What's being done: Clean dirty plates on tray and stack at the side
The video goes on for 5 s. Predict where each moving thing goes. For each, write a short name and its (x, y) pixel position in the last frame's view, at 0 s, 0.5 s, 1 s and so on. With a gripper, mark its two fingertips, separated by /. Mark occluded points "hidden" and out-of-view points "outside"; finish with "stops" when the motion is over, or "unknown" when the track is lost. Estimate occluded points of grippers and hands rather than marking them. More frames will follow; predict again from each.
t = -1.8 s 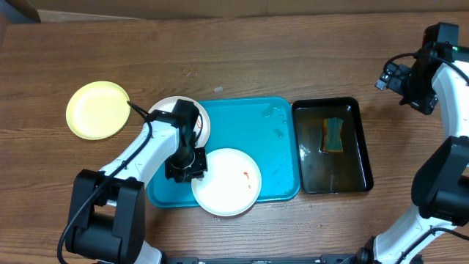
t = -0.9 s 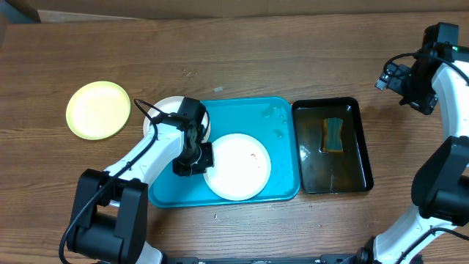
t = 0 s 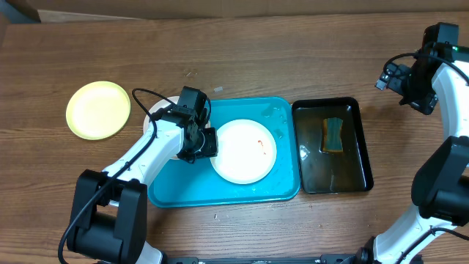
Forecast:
white plate with small stain: (243, 151) (248, 151) (251, 150) (252, 151) (254, 160) stops
robot's left gripper: (204, 153)/(216, 151) (218, 165)/(227, 165) (217, 162)/(222, 162) stops
robot's right gripper: (381, 88)/(413, 106) (381, 88)/(413, 106) (381, 88)/(413, 106) (376, 86)/(407, 105) (354, 121)/(379, 134) (330, 141)/(352, 146) (320, 152)/(338, 155) (320, 156)/(342, 160) (324, 141)/(346, 145) (320, 142)/(348, 146) (326, 131)/(343, 133)

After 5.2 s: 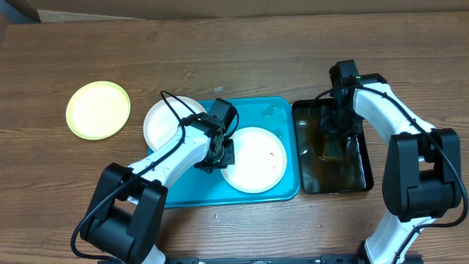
white plate with small stain: (254, 160) (249, 157) (244, 154) (243, 154) (244, 154) stops
green and yellow sponge: (333, 144) (333, 144) (331, 143) (330, 142) (329, 141) (328, 141) (326, 143) (327, 140) (324, 136) (297, 137) (271, 138)
robot's left gripper: (218, 163)/(221, 163) (217, 162)/(217, 162) (208, 161)/(213, 160) (211, 160)/(211, 160) stops
robot's right gripper: (328, 132)/(338, 134) (325, 140)/(343, 143) (333, 145)/(333, 145) (335, 136)/(335, 136) (332, 140)/(332, 140) (330, 139)/(330, 139) (318, 140)/(339, 143) (328, 151)/(329, 151) (330, 142)/(331, 142) (315, 125)/(315, 125) (274, 141)/(274, 141)

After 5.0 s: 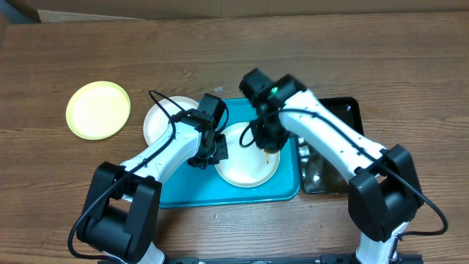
green and yellow sponge: (271, 138) (269, 147) (267, 155) (268, 156) (274, 144) (279, 131) (275, 137) (267, 146) (265, 148) (265, 147) (268, 140)
robot's right gripper: (274, 141)/(274, 141) (276, 155)/(277, 155) (271, 159)/(274, 158) (254, 168)/(255, 168) (301, 134)/(302, 134) (286, 131)/(286, 131) (273, 146)/(273, 146) (268, 151)/(268, 151) (263, 155)/(269, 154) (268, 153)/(268, 153) (256, 160)/(256, 160)

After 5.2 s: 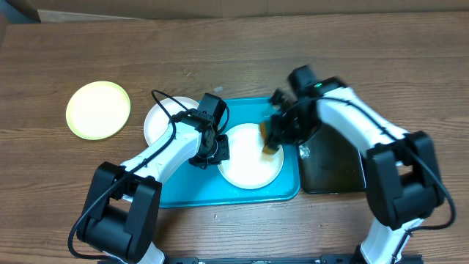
white plate with small stain: (251, 156) (251, 156) (251, 156) (251, 156) (251, 156) (251, 156) (254, 156) (251, 156) (263, 128) (295, 141) (304, 141)
green and yellow sponge: (269, 138) (312, 127) (330, 134) (331, 134) (331, 133) (331, 133) (331, 133) (331, 133) (331, 133) (331, 133) hidden
robot's left gripper: (217, 160)/(218, 160) (217, 159)/(218, 159) (217, 160)/(218, 159) (214, 161)/(220, 160) (215, 161)/(219, 160) (215, 161)/(220, 160) (219, 162)/(225, 162) (218, 156)/(219, 156) (226, 119)/(226, 119) (269, 123)/(269, 123) (281, 126)/(281, 126)
robot's right gripper: (269, 144)/(269, 144) (322, 131)/(322, 131) (319, 135)/(339, 138) (317, 103)/(350, 110) stops

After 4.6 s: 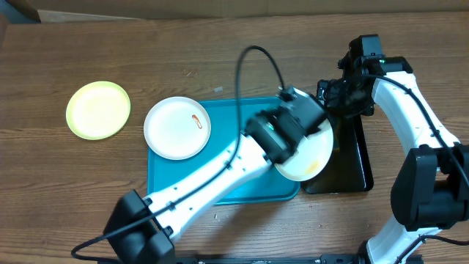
white plate with small stain: (302, 145) (304, 140) (306, 135) (309, 130) (312, 125) (316, 120) (246, 109) (127, 94) (91, 105) (94, 110) (96, 111)
robot's left gripper: (274, 126)/(274, 126) (278, 124)/(278, 124) (273, 121)/(273, 121) (278, 120)/(278, 120) (295, 104)/(295, 104) (299, 100)/(299, 100) (233, 91)/(233, 91) (89, 108)/(89, 108) (63, 133)/(63, 132) (81, 131)/(92, 112) (148, 106)/(168, 95)
robot's right gripper: (317, 103)/(350, 109) (317, 103)/(350, 109) (317, 103)/(350, 109) (320, 101)/(353, 107) (370, 93)/(402, 109) (375, 94)/(406, 110) stops

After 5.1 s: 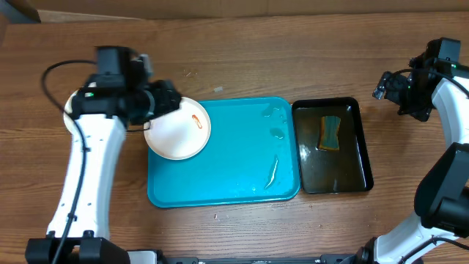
white plate with red streak: (177, 128) (177, 128) (177, 128) (177, 128) (177, 128) (177, 128) (177, 128) (177, 128) (179, 128) (196, 133) (214, 139)
robot's left gripper: (161, 107)/(182, 98) (178, 104)/(202, 100) (158, 106)/(186, 101) (119, 122)/(147, 111) (112, 123)/(138, 110) (116, 129)/(140, 116) (126, 137)/(143, 129) (137, 139)/(147, 133) (147, 138)/(154, 135) (167, 148)/(167, 148) (183, 150)/(183, 150)

